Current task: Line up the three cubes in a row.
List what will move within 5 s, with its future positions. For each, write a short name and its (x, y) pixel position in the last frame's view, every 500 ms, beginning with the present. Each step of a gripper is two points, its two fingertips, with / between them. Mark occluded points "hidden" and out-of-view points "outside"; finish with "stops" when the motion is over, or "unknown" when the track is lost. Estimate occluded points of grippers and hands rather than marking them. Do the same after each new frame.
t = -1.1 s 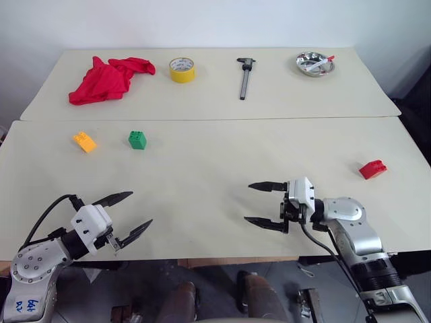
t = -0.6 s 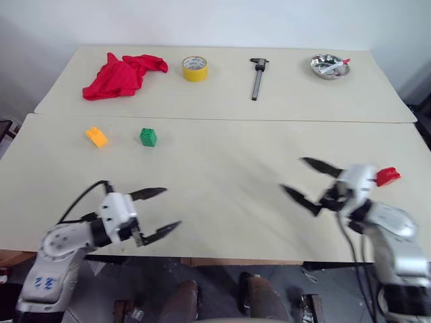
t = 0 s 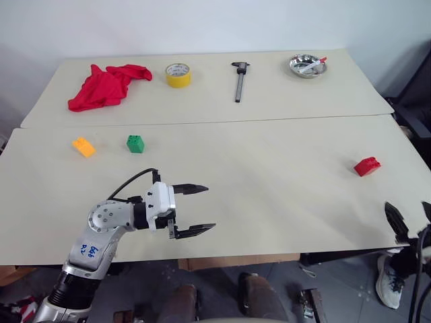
red toy block: (367, 166) (366, 168) (361, 168) (257, 174) (249, 186) (245, 186) (250, 187) stops
green toy block: (135, 144) (138, 143) (139, 142) (140, 141) (137, 142) (133, 143) (141, 141) (139, 141) (160, 151) (192, 170) (213, 187)
yellow toy block: (84, 147) (87, 145) (88, 145) (88, 142) (84, 144) (79, 147) (88, 143) (86, 143) (88, 143) stops
left gripper: (209, 188)/(216, 224) (205, 188)/(214, 222) (199, 188)/(209, 221) (178, 188)/(193, 217) (168, 186)/(185, 214) (82, 192)/(116, 204) (74, 170)/(111, 175) (113, 143)/(137, 145) (155, 148)/(167, 156) (190, 164)/(196, 177) (201, 174)/(208, 192)
right gripper: (422, 201)/(386, 201) (402, 164)/(374, 169) (364, 164)/(350, 170) (257, 166)/(252, 182) (249, 178)/(244, 194) (261, 146)/(259, 178) (281, 150)/(274, 181) (282, 154)/(273, 185) (287, 162)/(277, 194) (296, 169)/(284, 201) (297, 173)/(284, 205)

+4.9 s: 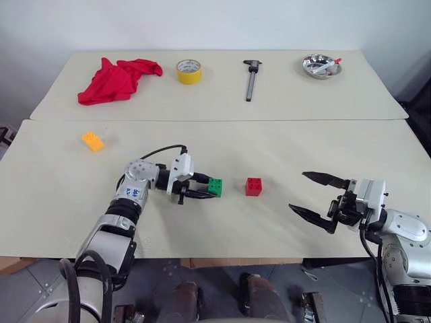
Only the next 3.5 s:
yellow toy block: (93, 141) (83, 144) (91, 141) (92, 140) (88, 141) (99, 142) (143, 161) (179, 192)
left gripper: (214, 179)/(218, 195) (151, 155)/(167, 178) (53, 184)/(90, 187) (41, 184)/(74, 173) (74, 138)/(94, 129) (92, 144)/(104, 141) (136, 157)/(145, 167) (176, 182)/(178, 199)
right gripper: (302, 173)/(288, 205) (276, 172)/(268, 205) (255, 163)/(250, 198) (252, 159)/(248, 195) (252, 159)/(247, 194) (259, 164)/(252, 196) (281, 166)/(270, 197) (283, 170)/(272, 202)

